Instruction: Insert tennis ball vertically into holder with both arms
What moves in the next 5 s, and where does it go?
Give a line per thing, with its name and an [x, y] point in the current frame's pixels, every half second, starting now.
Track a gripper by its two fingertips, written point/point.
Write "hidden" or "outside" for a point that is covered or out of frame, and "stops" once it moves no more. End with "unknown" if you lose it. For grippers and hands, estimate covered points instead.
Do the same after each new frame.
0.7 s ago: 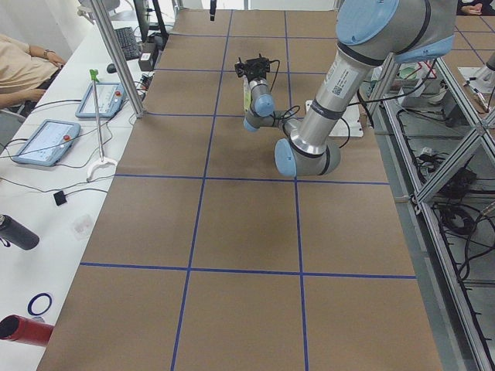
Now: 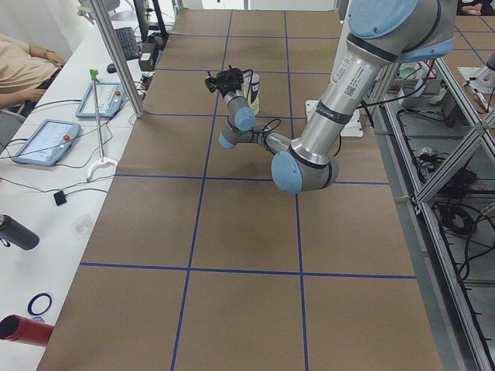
robot's left gripper: [208, 74]/[228, 68] [172, 109]/[190, 98] [150, 138]/[166, 123] [144, 161]/[160, 146] [139, 207]/[155, 189] [141, 250]/[157, 229] [134, 264]/[151, 239] [138, 270]/[155, 245] [169, 304]/[183, 276] [187, 294]/[198, 266] [198, 280]/[210, 252]
robot's right gripper: [220, 2]/outside [224, 1]/outside [224, 0]/outside outside [226, 0]/outside [227, 1]/outside [228, 1]/outside [228, 2]/outside [229, 4]/outside [230, 4]/outside [234, 7]/[234, 0]

